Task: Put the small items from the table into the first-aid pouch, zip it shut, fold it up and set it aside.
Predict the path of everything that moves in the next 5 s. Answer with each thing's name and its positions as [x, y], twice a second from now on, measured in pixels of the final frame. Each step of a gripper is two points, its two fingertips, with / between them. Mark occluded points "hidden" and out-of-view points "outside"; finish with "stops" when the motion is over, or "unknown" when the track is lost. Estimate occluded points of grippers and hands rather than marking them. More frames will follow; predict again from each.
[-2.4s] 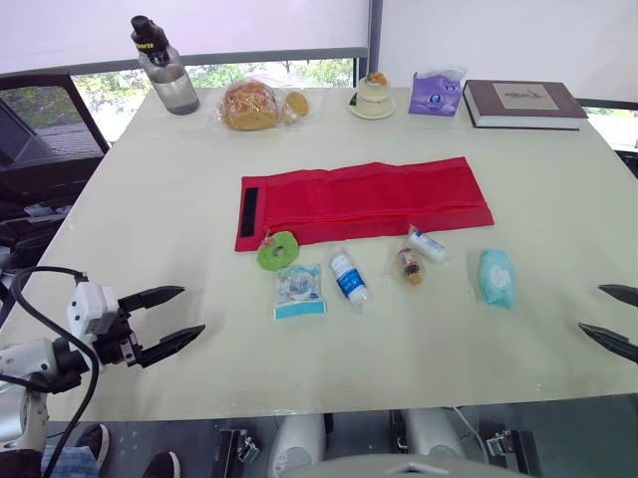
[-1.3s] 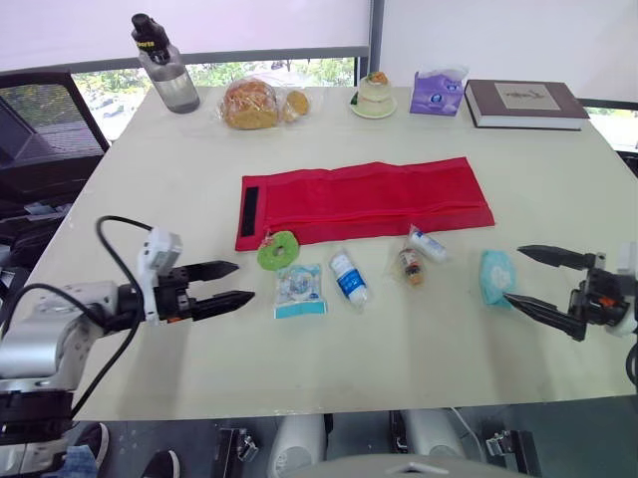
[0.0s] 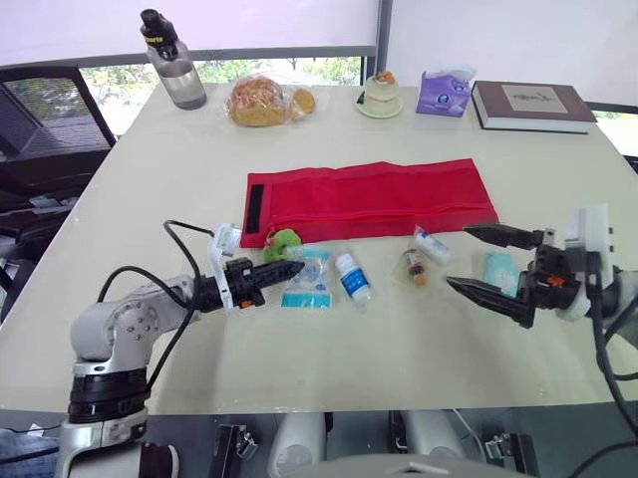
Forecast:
red first-aid pouch: [369, 202] [367, 201] [366, 200] [366, 200] [366, 200] [364, 200] [362, 199] [373, 198] [420, 195] [427, 195] [428, 189]
green ring tag: [282, 248] [281, 248] [279, 249] [279, 249] [278, 249] [277, 249] [276, 248] [285, 247] [327, 251] [333, 251] [326, 249]
clear packet with blue edges: [307, 279] [336, 240] [365, 201] [367, 206] [369, 209] [377, 213] [385, 217] [385, 220] [370, 231] [372, 243] [366, 223]
bandage roll with blue label: [353, 279] [352, 278] [351, 277] [351, 277] [351, 277] [350, 276] [348, 276] [350, 276] [360, 280] [373, 288] [369, 289]
left gripper: [303, 263]/[304, 266] [330, 228]/[331, 231] [358, 192]/[359, 196] [358, 196]/[358, 199] [359, 199]/[360, 203] [323, 199]/[330, 211] [287, 199]/[299, 218] [295, 209]/[298, 212] [349, 205]/[351, 210] [357, 206]/[359, 210] [364, 209]/[366, 213]
right gripper: [463, 228]/[446, 279] [424, 215]/[401, 242] [385, 201]/[357, 206] [379, 204]/[376, 207] [381, 206]/[378, 209] [389, 211]/[386, 214] [397, 215]/[394, 218] [396, 219]/[394, 222] [381, 228]/[378, 231] [381, 243]/[379, 246] [374, 218]/[372, 221]

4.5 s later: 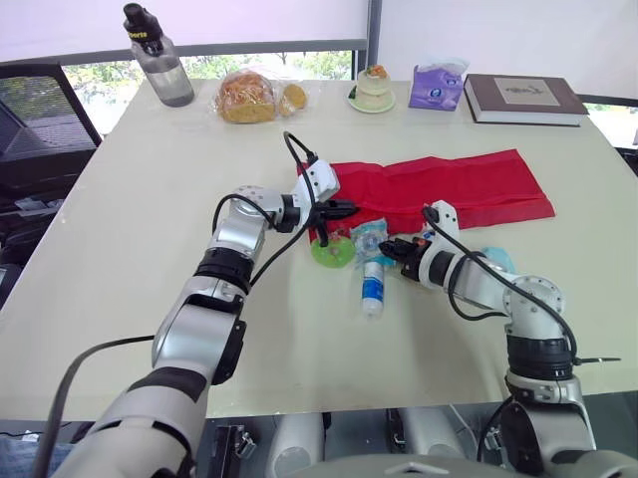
red first-aid pouch: [427, 195] [428, 189] [423, 197] [413, 198] [412, 198] [410, 199] [409, 200] [410, 199] [412, 199] [407, 201] [384, 205]
green ring tag: [333, 251] [326, 249] [333, 260] [330, 266] [328, 266] [330, 272] [329, 273] [330, 270] [330, 270] [317, 266] [280, 268]
clear packet with blue edges: [372, 243] [366, 223] [362, 214] [357, 221] [354, 220] [351, 222] [349, 223] [347, 214] [346, 207] [336, 208] [307, 211]
small white gauze roll: [429, 242] hidden hidden hidden hidden [441, 248] [441, 248] [441, 248] [441, 248] hidden hidden
left gripper: [357, 206]/[359, 210] [364, 209]/[366, 213] [369, 219]/[370, 222] [361, 226]/[361, 229] [359, 225]/[359, 228] [360, 227]/[360, 230] [359, 228]/[359, 231] [359, 222]/[359, 225] [358, 220]/[358, 224] [347, 221]/[347, 225] [315, 227]/[315, 230]
right gripper: [381, 243]/[379, 246] [374, 218]/[372, 221] [374, 211]/[371, 214] [381, 215]/[378, 219] [377, 229]/[374, 232] [363, 228]/[360, 231] [359, 236]/[356, 239] [351, 227]/[348, 230] [345, 218]/[342, 221] [357, 218]/[354, 221] [415, 223]/[400, 242]

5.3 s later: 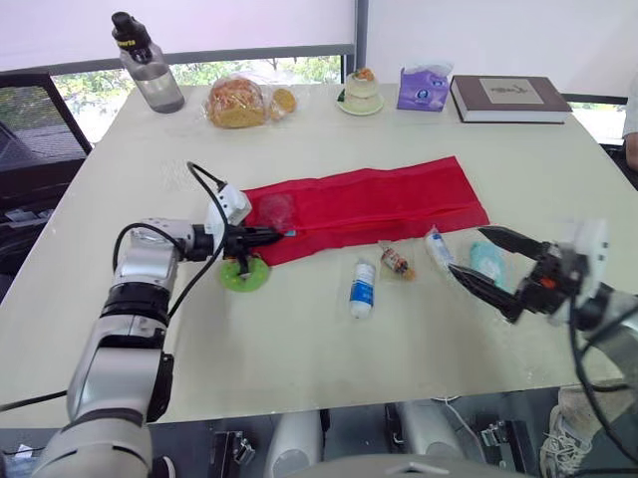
green ring tag: [243, 274] [226, 268] [223, 261] [225, 259] [225, 259] hidden hidden hidden hidden hidden hidden
clear packet with blue edges: [277, 214] [262, 210] [261, 207] hidden hidden hidden hidden hidden hidden hidden hidden
left gripper: [282, 233]/[282, 237] [260, 218]/[267, 235] [289, 201]/[298, 233] [327, 200]/[333, 227] [338, 206]/[343, 220] [343, 216]/[344, 218] [346, 217]/[347, 220] stops
right gripper: [477, 229]/[448, 266] [509, 232]/[483, 277] [506, 222]/[477, 269] [503, 220]/[471, 267] [528, 222]/[494, 273] [576, 221]/[548, 279] [592, 234]/[573, 297] [456, 276]/[438, 325] [420, 280]/[407, 315] [385, 284]/[376, 305] [361, 286]/[354, 300]

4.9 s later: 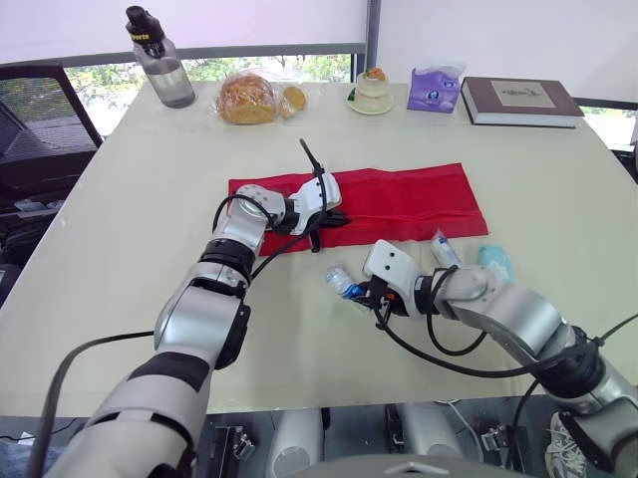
red first-aid pouch: [354, 209] [354, 209] [354, 209] [357, 209] [364, 208] [371, 208] [376, 207] [384, 208] stops
bandage roll with blue label: [350, 288] [366, 286] [370, 288] [378, 263] [388, 242] [396, 234] [391, 224] [381, 214] [381, 217] [380, 217] [379, 210]
left gripper: [349, 218]/[351, 221] [350, 218]/[352, 221] [350, 217]/[352, 220] [353, 214]/[355, 218] [361, 211]/[363, 214] [370, 207]/[372, 210] [377, 204]/[379, 208] [383, 205]/[384, 209] stops
right gripper: [357, 288]/[351, 298] [378, 281]/[365, 310] [385, 287]/[376, 304] [394, 268]/[389, 275] [401, 247]/[397, 253] [406, 239]/[402, 245] [400, 226]/[396, 233] [378, 210]/[374, 217] [389, 220]/[383, 229] [397, 230]/[392, 236] [380, 222]/[376, 227]

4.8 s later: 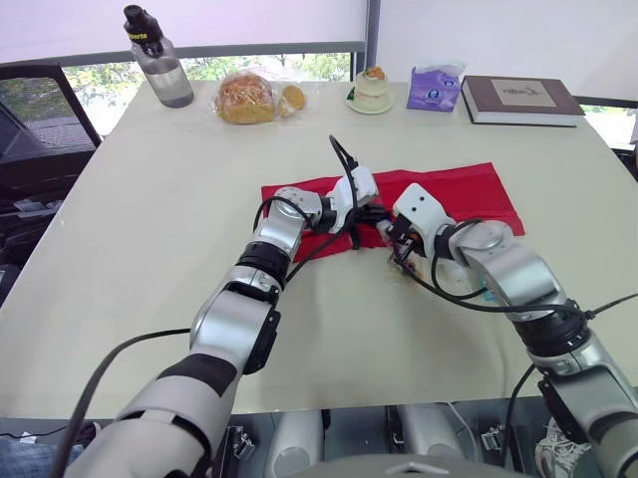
bandage roll with blue label: [380, 216] [380, 204] [387, 201] stops
small white gauze roll: [454, 259] hidden [455, 261] [456, 261] [456, 261] [456, 261] [456, 261] [452, 257] [436, 246] [412, 235] [405, 225]
right gripper: [390, 226]/[386, 231] [376, 217]/[372, 222] [400, 214]/[396, 218] [491, 222]/[457, 252] [612, 267]/[568, 304] [548, 275]/[507, 306] [489, 265]/[452, 290] [466, 270]/[455, 277] [444, 255]/[440, 259] [424, 245]/[420, 249] [411, 233]/[407, 238]

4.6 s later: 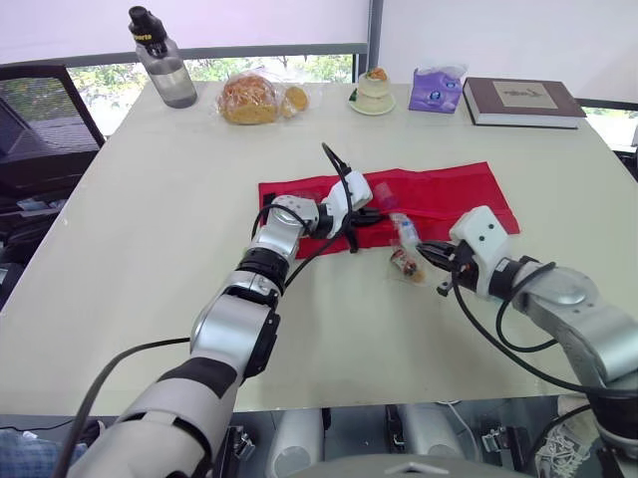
green ring tag: [265, 257] [268, 262] [271, 266] [273, 269] [274, 269] [274, 269] [272, 268] [268, 265] [264, 263] hidden hidden
bandage roll with blue label: [388, 203] [386, 200] [384, 197] [383, 196] [385, 197] [388, 198] [387, 197] [382, 195] stops
small white gauze roll: [407, 233] [404, 223] [401, 212] [400, 203] [401, 198] [403, 198] [402, 198] [398, 198] stops
small brown item in clear wrapper: [407, 265] [406, 265] [406, 264] [405, 264] [404, 264] [404, 264] [405, 265] [405, 264] [405, 264] [407, 257] [410, 246]
left gripper: [386, 214]/[387, 217] [387, 212]/[388, 215] [388, 209]/[389, 213] [389, 209]/[390, 213] [391, 211]/[392, 215] [394, 211]/[395, 215] [391, 208]/[392, 212] [384, 206]/[385, 210] stops
right gripper: [420, 243]/[416, 247] [409, 231]/[405, 235] [399, 219]/[395, 224] [398, 211]/[391, 221] [406, 210]/[397, 221] [405, 209]/[401, 213] [436, 212]/[429, 223] [506, 225]/[491, 252] [576, 238]/[554, 281] [568, 242]/[547, 283] [508, 239]/[494, 268]

